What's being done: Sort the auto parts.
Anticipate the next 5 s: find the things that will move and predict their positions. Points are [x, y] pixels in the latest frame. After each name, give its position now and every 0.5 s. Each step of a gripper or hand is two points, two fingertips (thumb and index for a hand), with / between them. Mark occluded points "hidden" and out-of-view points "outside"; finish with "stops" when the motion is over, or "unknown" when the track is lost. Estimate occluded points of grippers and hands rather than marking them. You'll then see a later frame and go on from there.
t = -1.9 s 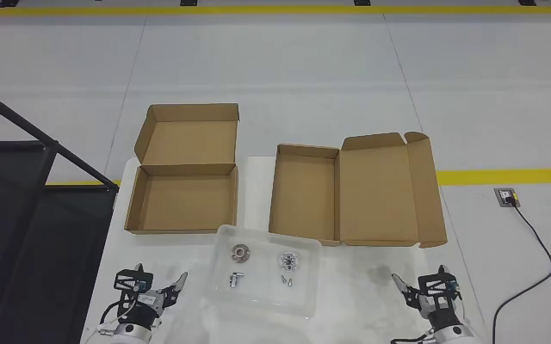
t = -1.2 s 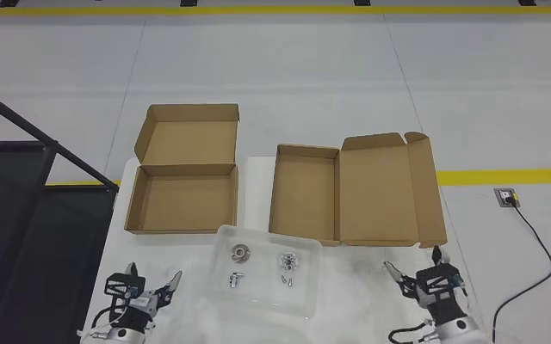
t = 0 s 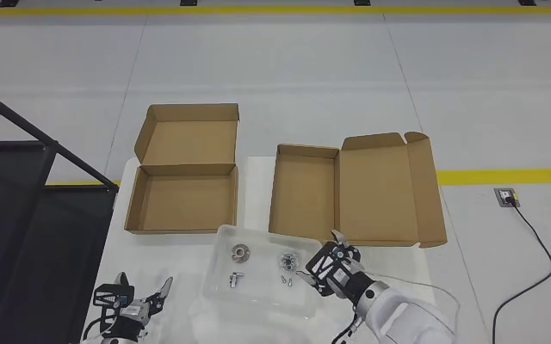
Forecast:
round silver perforated hub: [289, 261] hidden hidden [289, 261] [279, 257] [280, 215] [287, 179] [293, 174] [297, 177] [298, 182] [299, 186]
robot's right gripper: [296, 277]/[337, 232] [265, 290]/[298, 246] [267, 287]/[301, 251] [272, 280]/[300, 251] [273, 265]/[287, 251] [274, 219]/[290, 204] [283, 175]/[299, 165] [286, 177]/[302, 168] [293, 182]/[309, 176] [289, 188]/[305, 181] [288, 191]/[308, 184]

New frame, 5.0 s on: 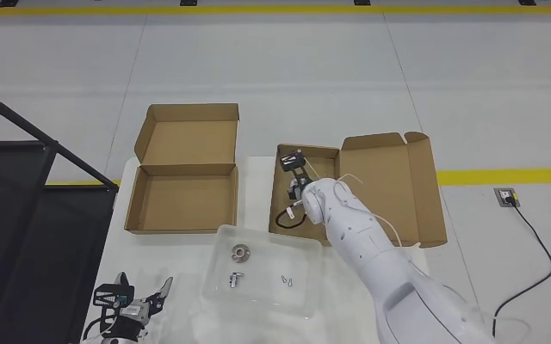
human hand: outside outside outside outside outside outside outside outside outside [536, 210]/[538, 202] [505, 200]/[510, 196]
robot's right gripper: [288, 191]/[308, 184] [278, 187]/[318, 174] [262, 176]/[299, 155] [243, 210]/[271, 170] [258, 245]/[279, 197] [256, 249]/[277, 200] [267, 288]/[287, 239] [274, 287]/[286, 259] [278, 284]/[286, 269] [277, 286]/[285, 271] [275, 287]/[282, 273]

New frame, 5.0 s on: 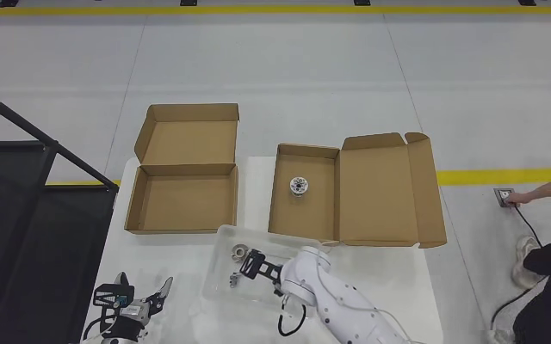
small silver bolt: hidden hidden hidden hidden [315, 187] [316, 178] [295, 185] [282, 211] hidden hidden hidden
robot's right gripper: [275, 287]/[282, 273] [274, 292]/[280, 278] [279, 281]/[279, 280] [270, 237]/[270, 237] [332, 180]/[332, 179] [350, 156]/[351, 156] [292, 184]/[292, 183] [279, 216]/[279, 215] [291, 218]/[291, 218] [287, 222]/[293, 215] [286, 219]/[291, 213]

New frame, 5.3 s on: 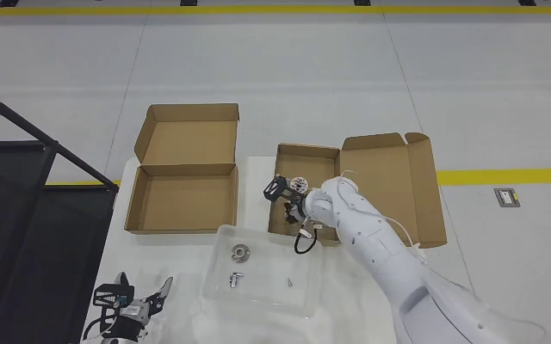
small silver bolt: [290, 282] [290, 283] hidden hidden hidden hidden hidden [281, 259] [291, 220] [325, 180] [334, 168]
robot's right gripper: [283, 217]/[289, 209] [268, 220]/[272, 211] [280, 277]/[285, 257] [284, 297]/[291, 276] [284, 295]/[293, 277] [286, 292]/[294, 278] [290, 285]/[292, 282] [283, 265]/[283, 264] [286, 221]/[287, 220] [326, 172]/[326, 171] [339, 175]/[340, 174]

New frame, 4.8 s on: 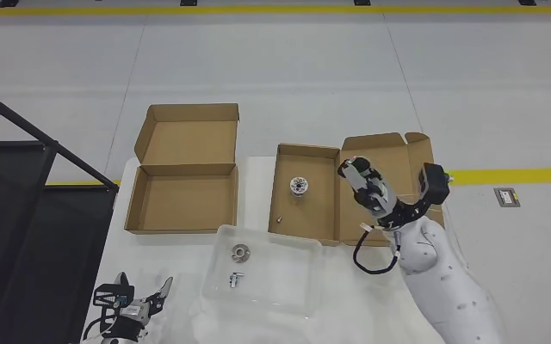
small silver bolt: [348, 161] [313, 178] [296, 206] hidden hidden hidden hidden [294, 209] [289, 206] [288, 202] [288, 198]
robot's right gripper: [345, 164]/[345, 163] [317, 181]/[317, 181] [297, 215]/[297, 214] [299, 216]/[299, 215] [298, 217]/[303, 211] [297, 213]/[304, 206] [282, 211]/[290, 202] [260, 234]/[265, 218] [247, 272]/[251, 253] [230, 291]/[234, 266] [229, 293]/[233, 267]

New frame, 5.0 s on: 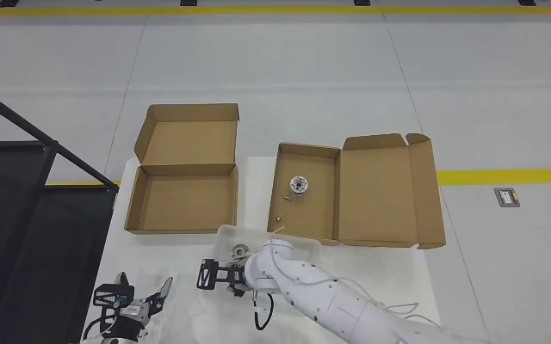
L-shaped metal fitting: [236, 279] [234, 279] hidden [225, 264] [270, 224] [303, 193] [337, 174] [393, 157] [408, 153] [290, 194] [292, 205]
robot's right gripper: [229, 293]/[233, 267] [231, 292]/[234, 267] [228, 276]/[231, 261] [223, 272]/[225, 255] [260, 231]/[265, 211] [288, 210]/[294, 191] [369, 170]/[369, 154] [492, 140]/[468, 127] [406, 159]/[390, 145] [284, 201]/[292, 192] [285, 209]/[293, 201]

